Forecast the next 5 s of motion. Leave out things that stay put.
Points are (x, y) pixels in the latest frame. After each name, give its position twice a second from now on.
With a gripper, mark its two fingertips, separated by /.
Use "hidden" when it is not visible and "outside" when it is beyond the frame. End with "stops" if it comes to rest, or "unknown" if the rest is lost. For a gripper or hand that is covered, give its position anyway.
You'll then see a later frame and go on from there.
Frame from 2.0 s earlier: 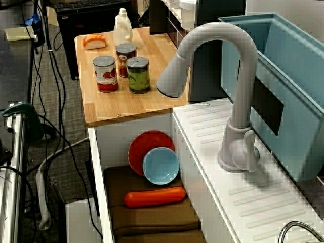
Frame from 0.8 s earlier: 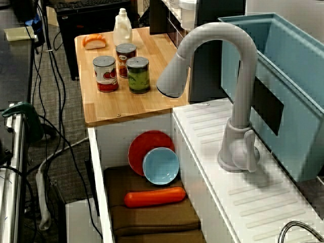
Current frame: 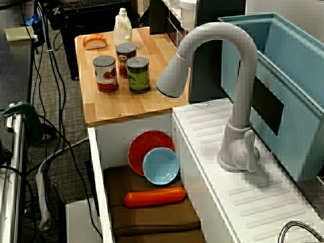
red and white tomato can: (106, 74) (106, 74) (106, 74) (106, 74) (106, 74) (106, 74) (106, 74) (106, 74) (111, 71) (117, 69) (118, 69)
black robot gripper: (49, 23)/(59, 28) (50, 39)/(60, 44) (58, 54)/(66, 57) (66, 66)/(71, 67) (66, 73)/(71, 74) (68, 83)/(73, 82) (71, 86)/(76, 85) (80, 77)/(85, 76) (90, 68)/(94, 67) (103, 59)/(107, 58) (114, 53)/(118, 52)

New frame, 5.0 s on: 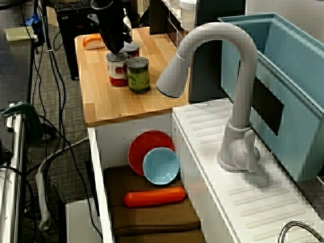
red and white tomato can: (118, 69) (118, 69) (118, 69) (118, 69) (118, 69) (118, 69) (118, 69) (118, 69) (118, 69) (114, 69) (106, 71)
black robot gripper: (114, 53)/(118, 52) (125, 51)/(130, 50) (137, 49)/(141, 49) (141, 49)/(146, 49) (140, 50)/(145, 50) (140, 51)/(145, 51) (139, 53)/(143, 53) (137, 54)/(142, 54) (136, 57)/(140, 57) (130, 59)/(135, 59) (117, 56)/(122, 56)

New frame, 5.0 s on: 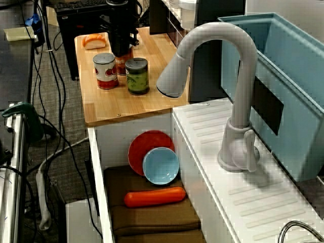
black robot gripper: (117, 56)/(122, 56) (116, 53)/(121, 53) (115, 50)/(119, 50) (115, 49)/(120, 49) (121, 52)/(126, 52) (126, 54)/(130, 54) (125, 53)/(129, 53) (117, 48)/(121, 48) (107, 42)/(114, 43) (95, 35)/(105, 38) (79, 42)/(93, 48)

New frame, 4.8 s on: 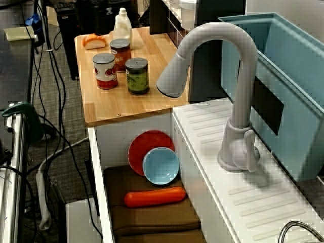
black robot gripper: (87, 31)/(100, 35) (68, 58)/(83, 66) (71, 73)/(83, 77) (98, 77)/(106, 78) (129, 82)/(134, 82) (135, 94)/(140, 94) (135, 87)/(141, 87) (139, 83)/(144, 83) (143, 82)/(147, 82) (145, 87)/(150, 87) (145, 88)/(149, 88)

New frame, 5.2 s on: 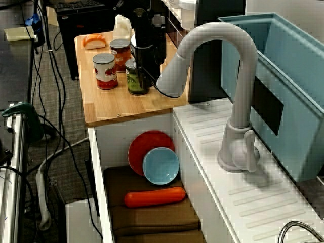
orange-labelled can: (121, 56) (121, 56) (120, 56) (119, 54) (116, 50) stops
green-labelled can: (137, 76) (136, 75) (130, 70) (122, 64) (117, 58) stops
black robot gripper: (144, 88)/(149, 88) (140, 83)/(144, 83) (135, 76)/(139, 76) (127, 67)/(132, 67) (122, 63)/(127, 63) (122, 63)/(127, 63) (121, 55)/(131, 58) (119, 42)/(136, 49) (100, 35)/(116, 43) (78, 38)/(91, 46) (67, 50)/(81, 59)

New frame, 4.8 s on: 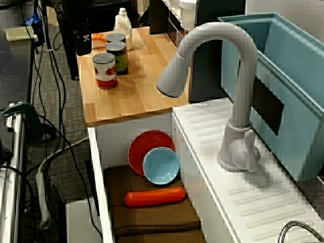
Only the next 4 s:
red and white tomato can: (105, 71) (105, 71) (105, 71) (105, 71) (105, 71) (108, 71) (113, 71) (118, 71) (121, 71)
black robot gripper: (70, 48)/(84, 55) (63, 54)/(76, 64) (59, 67)/(67, 72) (61, 70)/(68, 71) (69, 70)/(74, 70) (81, 65)/(87, 65) (88, 62)/(93, 62) (91, 60)/(96, 60) (94, 59)/(99, 59)

